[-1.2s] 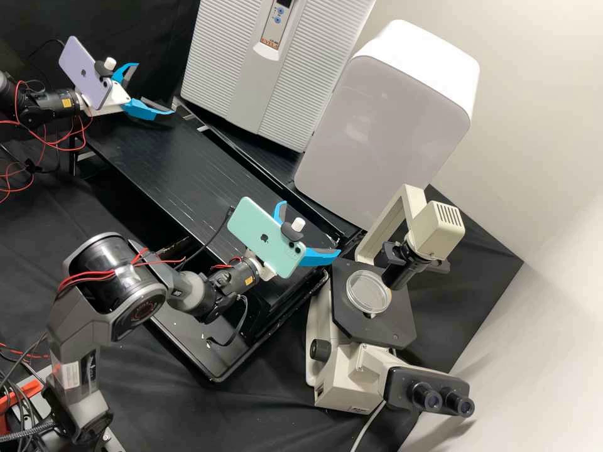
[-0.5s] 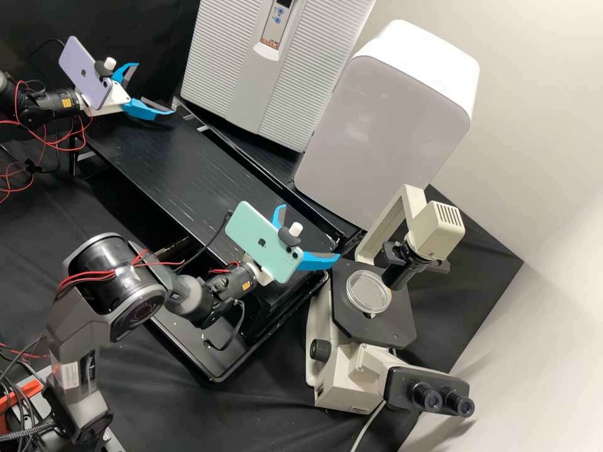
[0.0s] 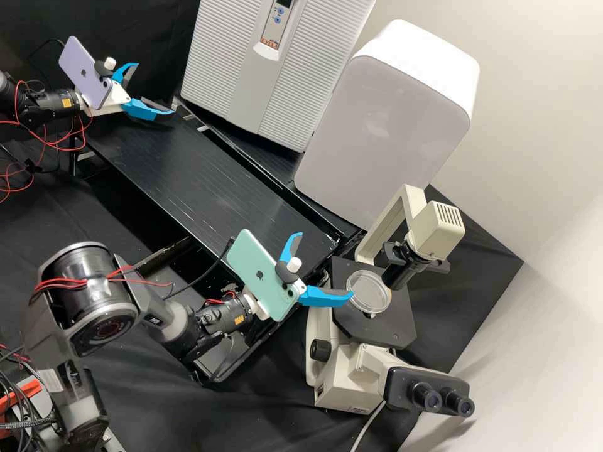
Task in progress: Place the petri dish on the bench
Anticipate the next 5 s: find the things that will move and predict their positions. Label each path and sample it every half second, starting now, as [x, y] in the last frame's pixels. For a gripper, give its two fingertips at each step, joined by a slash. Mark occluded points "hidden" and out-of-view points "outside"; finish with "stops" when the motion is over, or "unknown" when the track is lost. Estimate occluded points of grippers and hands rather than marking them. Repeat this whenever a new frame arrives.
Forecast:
clear petri dish: [368, 292] [368, 292] [368, 292] [368, 292] [368, 292] [368, 292] [368, 291] [368, 287] [367, 286] [357, 284] [345, 280]
right gripper: [302, 234]/[353, 293] [322, 247]/[372, 307] [340, 256]/[389, 319] [342, 258]/[390, 320] [345, 259]/[392, 321] [350, 257]/[396, 319] [351, 254]/[398, 314] [358, 254]/[396, 303] [360, 254]/[396, 301] [350, 252]/[386, 299] [338, 250]/[374, 298]

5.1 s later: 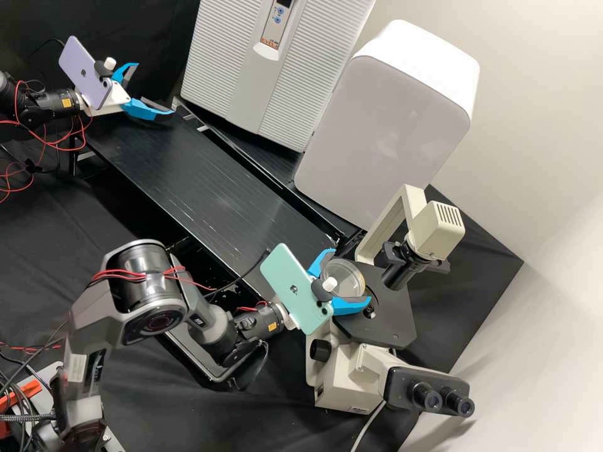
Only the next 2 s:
clear petri dish: [342, 280] [291, 249] [266, 235] stops
right gripper: [335, 250]/[371, 298] [279, 220]/[321, 259] [251, 208]/[296, 241] [248, 209]/[298, 247] [249, 212]/[305, 257]

